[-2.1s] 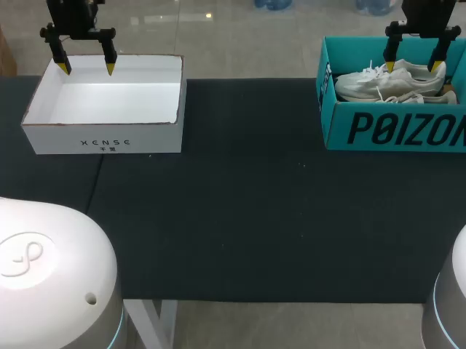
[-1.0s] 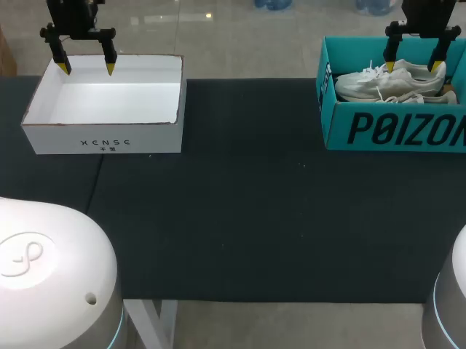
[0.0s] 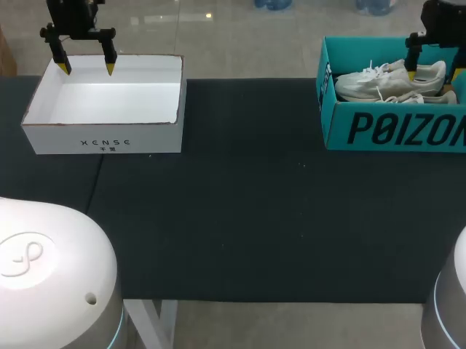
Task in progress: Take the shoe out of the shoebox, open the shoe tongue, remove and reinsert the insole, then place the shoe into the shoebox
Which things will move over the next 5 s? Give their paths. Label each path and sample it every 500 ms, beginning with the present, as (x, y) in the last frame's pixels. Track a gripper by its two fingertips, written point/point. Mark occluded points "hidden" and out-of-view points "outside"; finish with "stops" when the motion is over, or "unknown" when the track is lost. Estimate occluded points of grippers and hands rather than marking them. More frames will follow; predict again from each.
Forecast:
white sneaker: (398, 111) (398, 111) (398, 111) (398, 111) (398, 111) (398, 111) (398, 111) (398, 110) (403, 97) (412, 70) (417, 43)
right gripper: (411, 81)/(451, 80) (443, 88)/(465, 88) (441, 85)/(465, 85) (439, 89)/(465, 89) (438, 95)/(465, 96) (437, 102)/(465, 103) (440, 106)/(463, 107) (448, 105)/(457, 105) (456, 88)/(462, 88) (464, 52)/(465, 52) (465, 17)/(465, 17)

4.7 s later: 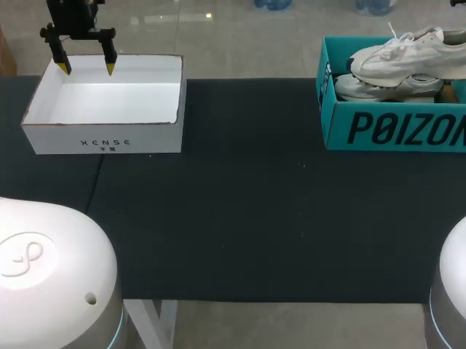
white sneaker: (417, 57) (418, 33) (412, 34) (385, 48) (333, 91) (299, 131) (285, 148) (287, 149) (288, 153) (287, 174) (283, 204)
right gripper: (465, 35)/(465, 35) (465, 6)/(465, 6) (465, 9)/(465, 9) (447, 25)/(450, 26) (401, 70)/(409, 72) (369, 113)/(378, 115) (357, 129)/(366, 132) (358, 131)/(367, 133) (359, 136)/(368, 138) (354, 160)/(363, 162) (347, 195)/(355, 197)

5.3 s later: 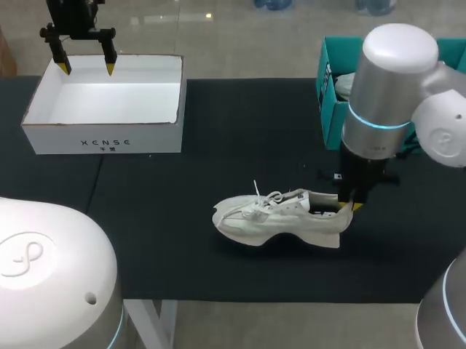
right gripper: (345, 209)/(353, 211) (342, 214)/(350, 216) (328, 211)/(352, 214) (319, 191)/(357, 184) (321, 194)/(352, 174) (338, 204)/(350, 173) (359, 212)/(354, 176) (374, 219)/(361, 180) (370, 216)/(358, 177) (378, 220)/(363, 177) (376, 232)/(366, 190)

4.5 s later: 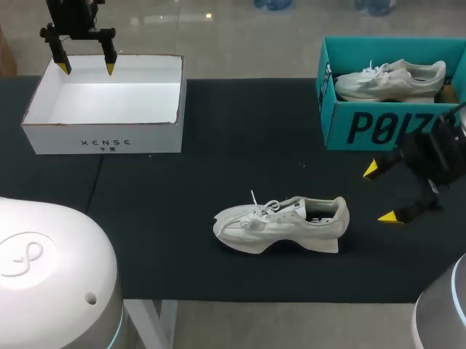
right gripper: (378, 220)/(363, 177) (376, 232)/(366, 190) (375, 245)/(368, 203) (366, 245)/(361, 206) (356, 243)/(352, 206) (347, 241)/(344, 205) (338, 239)/(336, 204) (334, 242)/(332, 206) (330, 244)/(329, 208) (328, 244)/(327, 211) (326, 245)/(326, 214)

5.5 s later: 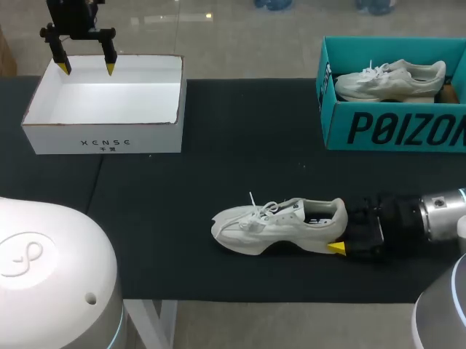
left gripper: (69, 74)/(111, 75) (98, 110)/(141, 111) (115, 147)/(159, 153) (127, 154)/(172, 162) (178, 180)/(224, 188) (227, 194)/(275, 203) (263, 202)/(309, 213) (280, 208)/(320, 217) (282, 209)/(310, 215) (284, 210)/(300, 213) (276, 208)/(286, 210)

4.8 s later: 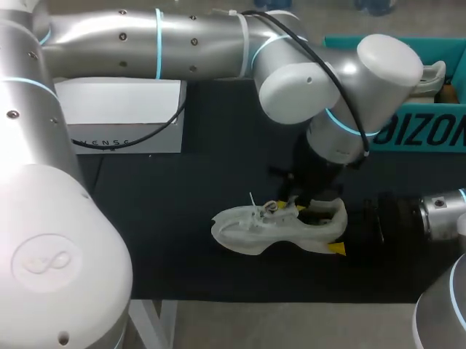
left gripper: (285, 210)/(294, 212) (263, 205)/(273, 207) (251, 206)/(259, 208) (245, 211)/(249, 212) (237, 213)/(247, 214) (229, 190)/(265, 202) (229, 181)/(261, 210) (248, 180)/(261, 217) (281, 182)/(281, 218) (302, 185)/(300, 220) (307, 190)/(304, 224)

